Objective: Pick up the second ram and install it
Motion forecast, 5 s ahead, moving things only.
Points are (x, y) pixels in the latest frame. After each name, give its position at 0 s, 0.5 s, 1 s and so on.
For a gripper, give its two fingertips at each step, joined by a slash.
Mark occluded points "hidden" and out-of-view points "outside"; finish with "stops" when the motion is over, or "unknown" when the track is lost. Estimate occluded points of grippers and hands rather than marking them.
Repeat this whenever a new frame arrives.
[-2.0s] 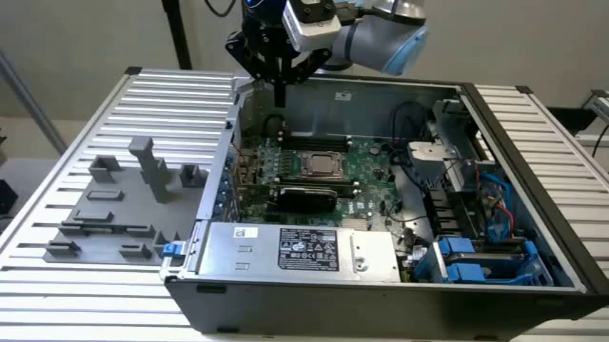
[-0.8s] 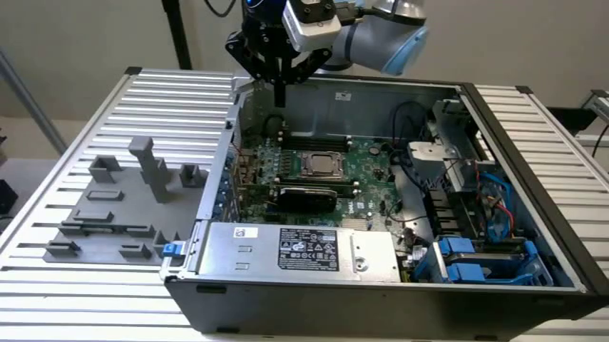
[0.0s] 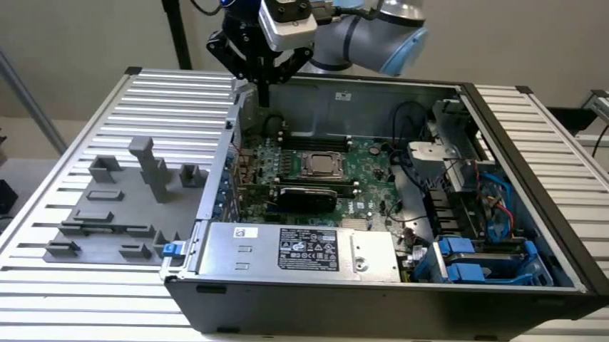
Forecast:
gripper: (267, 104)/(267, 104) (251, 104)/(250, 104) (234, 105)/(234, 105) (218, 107)/(217, 107) (201, 109)/(200, 109) (184, 111)/(184, 111) (168, 114)/(168, 114) (151, 117)/(151, 117) (135, 120)/(135, 120) (119, 123)/(119, 123) (105, 127)/(105, 127)

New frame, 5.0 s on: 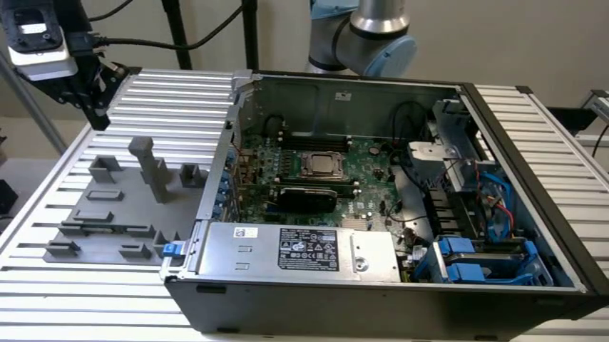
gripper: (105, 127)/(105, 127) (97, 133)/(97, 133) (90, 142)/(89, 142) (79, 151)/(79, 151) (73, 156)/(72, 156) (73, 156)/(73, 155) (73, 156)/(73, 155) (73, 156)/(73, 155) (74, 157)/(73, 157) stops

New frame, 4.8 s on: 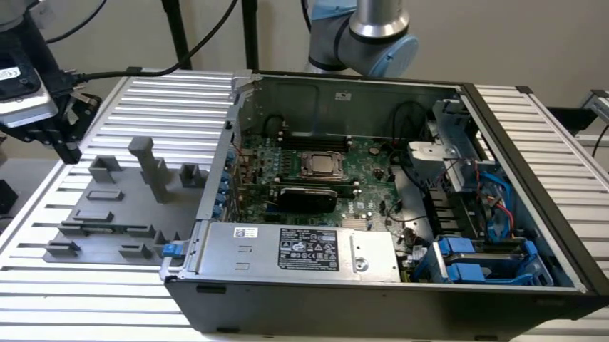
gripper: (75, 160)/(75, 160) (76, 161)/(76, 161) (77, 163)/(76, 163) (78, 165)/(77, 165) (78, 166)/(78, 166) (79, 168)/(79, 168) (80, 170)/(80, 170) (81, 172)/(81, 172) (82, 173)/(82, 174) stops

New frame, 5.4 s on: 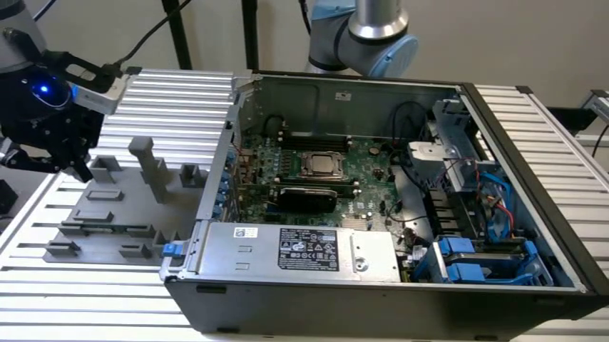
gripper: (85, 179)/(85, 179) (86, 180)/(86, 181) (87, 182)/(87, 182) (88, 184)/(88, 184) (90, 186)/(89, 186) (91, 188)/(91, 188) stops

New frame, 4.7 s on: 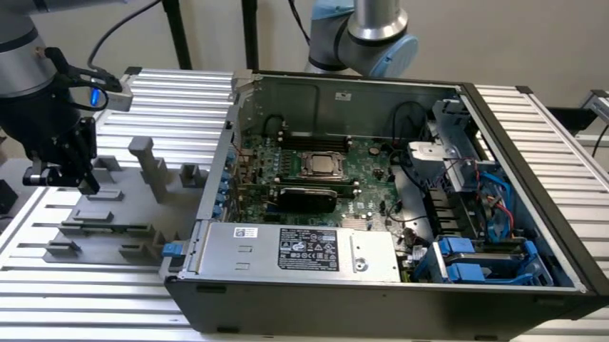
gripper: (91, 192)/(91, 192) (91, 192)/(91, 192) (91, 192)/(91, 192) (91, 192)/(91, 192) (93, 188)/(89, 196) (96, 184)/(86, 201) (98, 188)/(88, 205) (100, 193)/(90, 210) (101, 198)/(92, 215) (102, 203)/(93, 220) (104, 208)/(95, 225)

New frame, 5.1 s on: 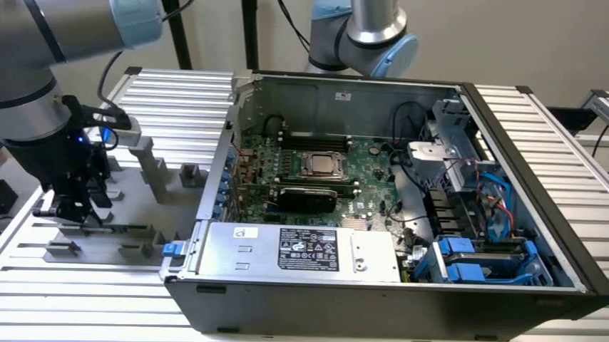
gripper: (104, 209)/(95, 226) (106, 213)/(97, 230) (109, 216)/(100, 233) (112, 219)/(103, 236) (116, 222)/(107, 239) (116, 221)/(107, 238) (115, 221)/(106, 238) (114, 222)/(106, 238) (114, 224)/(108, 236) stops

